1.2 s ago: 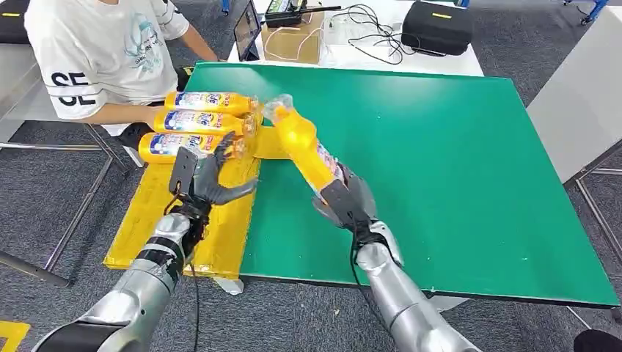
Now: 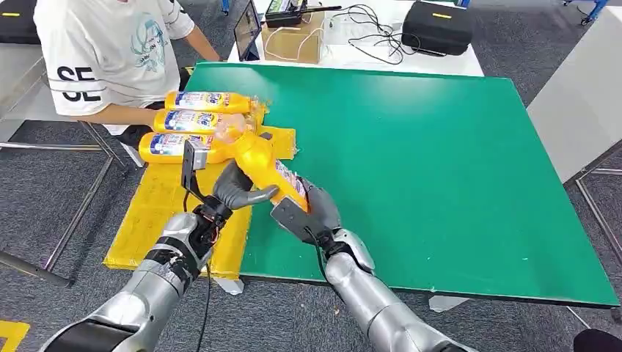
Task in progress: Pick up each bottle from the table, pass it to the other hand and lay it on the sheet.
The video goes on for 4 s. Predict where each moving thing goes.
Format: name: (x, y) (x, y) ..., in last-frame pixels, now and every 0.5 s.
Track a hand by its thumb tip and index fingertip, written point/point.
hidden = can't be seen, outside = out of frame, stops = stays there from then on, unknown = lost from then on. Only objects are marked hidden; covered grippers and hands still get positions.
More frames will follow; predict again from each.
orange detergent bottle: (267, 170) (257, 168) (246, 165) (231, 159) (204, 178) (175, 201) (170, 200) (173, 194) (174, 193)
left robot hand: (278, 189)/(243, 152) (269, 182)/(234, 149) (260, 175)/(225, 146) (248, 172)/(212, 141) (215, 195)/(204, 164) (184, 221)/(195, 186) (180, 222)/(196, 178) (186, 219)/(199, 175) (190, 219)/(200, 176)
right robot hand: (275, 214)/(295, 175) (275, 219)/(296, 174) (275, 224)/(296, 174) (280, 219)/(304, 167) (289, 211)/(315, 159) (293, 208)/(320, 156) (285, 213)/(312, 160) (283, 218)/(308, 167) (284, 219)/(308, 168)

